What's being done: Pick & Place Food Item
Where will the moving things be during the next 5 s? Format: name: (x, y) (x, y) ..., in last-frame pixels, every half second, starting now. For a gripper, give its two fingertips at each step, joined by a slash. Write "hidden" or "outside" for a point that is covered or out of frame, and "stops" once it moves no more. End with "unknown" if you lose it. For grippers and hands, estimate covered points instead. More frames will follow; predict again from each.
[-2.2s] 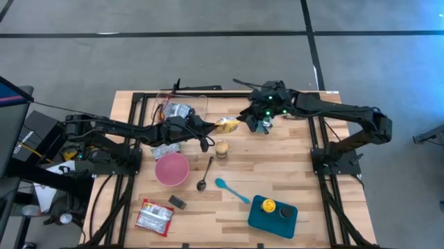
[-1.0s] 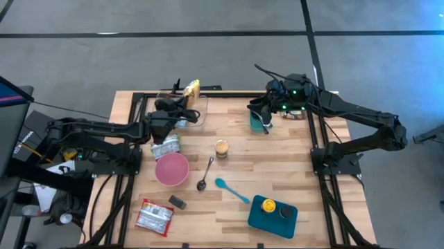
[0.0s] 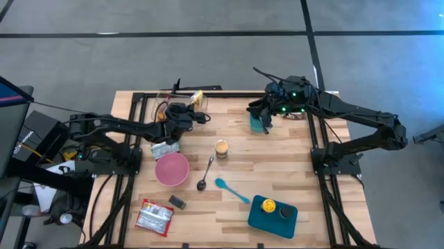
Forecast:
robot's left gripper: (194, 104)/(194, 104) (197, 106)/(197, 106) (202, 109)/(202, 109) (204, 111)/(204, 111) (202, 111)/(207, 112) (202, 111)/(207, 112) (200, 106)/(204, 107) (204, 107)/(207, 108) stops
robot's right gripper: (247, 109)/(249, 106) (247, 109)/(249, 106) (247, 110)/(249, 106) (247, 110)/(249, 107) (247, 110)/(249, 107) (247, 110)/(249, 107) (247, 110)/(249, 107) (248, 111)/(250, 108) (249, 113)/(251, 109) (257, 110)/(259, 106) (273, 105)/(277, 102)

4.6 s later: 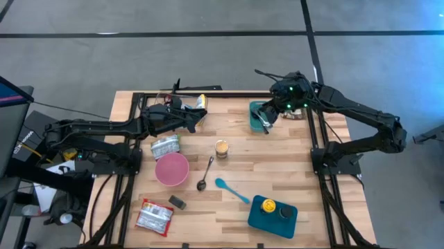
robot's left gripper: (205, 110)/(207, 111) (205, 110)/(207, 111) (207, 113)/(209, 116) (210, 127)/(211, 131) (209, 122)/(211, 126) (209, 121)/(211, 128) (208, 119)/(212, 131) (211, 129)/(215, 142) (215, 137)/(219, 150) (217, 138)/(221, 153) (218, 138)/(222, 154)
robot's right gripper: (259, 109)/(262, 106) (277, 104)/(281, 101) (283, 103)/(288, 100) (282, 103)/(287, 100) (279, 104)/(283, 102) stops

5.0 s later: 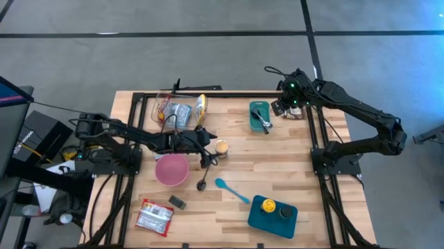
jar with tan lid: (221, 149) (221, 149) (221, 149) (222, 149) (222, 149) (222, 149) (222, 149) (222, 150) (222, 150) (222, 145) (220, 140)
robot's left gripper: (218, 138)/(222, 154) (222, 141)/(226, 157) (221, 141)/(225, 157) (222, 145)/(225, 161) (222, 145)/(226, 161) (222, 145)/(227, 160) (222, 146)/(226, 158) (223, 147)/(226, 158) (223, 147)/(226, 158) (225, 145)/(228, 156) (223, 134)/(226, 146)
robot's right gripper: (277, 103)/(281, 100) (277, 103)/(281, 100) (277, 102)/(281, 100) (276, 103)/(281, 100) (276, 103)/(281, 100) (276, 102)/(280, 100) (275, 102)/(279, 99) (274, 102)/(278, 99) (274, 102)/(278, 99) (271, 106)/(275, 103) (259, 116)/(262, 112)

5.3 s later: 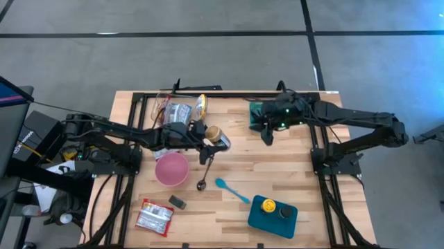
jar with tan lid: (219, 138) (220, 145) (223, 149) (228, 148) (233, 148) stops
robot's left gripper: (223, 136)/(225, 148) (224, 146)/(225, 157) (228, 149)/(229, 159) (237, 151)/(238, 160) stops
robot's right gripper: (250, 127)/(252, 122) (247, 138)/(248, 133) (245, 137)/(246, 133) (244, 140)/(245, 133) (244, 147)/(244, 135) (236, 153)/(236, 142) (233, 152)/(233, 140) stops

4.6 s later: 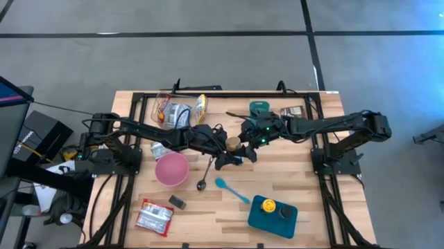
jar with tan lid: (234, 151) (234, 150) (236, 150) (242, 150) (256, 152) (265, 159) (267, 164) (273, 177) (280, 191) (287, 206) (294, 220)
robot's right gripper: (230, 155)/(231, 144) (231, 152)/(232, 143) (231, 152)/(232, 144) (237, 150)/(238, 141) (254, 152)/(252, 143) (265, 159)/(261, 151) (264, 163)/(262, 155) (269, 174)/(266, 166) (293, 208)/(286, 195) (305, 217)/(297, 201) (298, 228)/(293, 211)

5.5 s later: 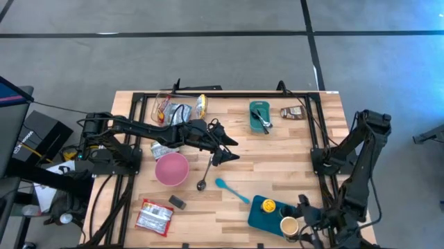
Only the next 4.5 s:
jar with tan lid: (290, 229) (284, 228) (281, 221) (281, 216) (282, 215) (283, 210) (282, 207) stops
jar with black lid: (285, 212) (285, 212) (287, 211) (288, 207) (289, 206) (291, 202) stops
robot's right gripper: (290, 237)/(286, 220) (283, 238)/(281, 222) (280, 229)/(279, 213) (279, 224)/(279, 209) (280, 223)/(280, 208) (280, 217)/(282, 203) (278, 212)/(280, 198) (280, 214)/(282, 201) (280, 211)/(283, 198) (279, 210)/(282, 197)

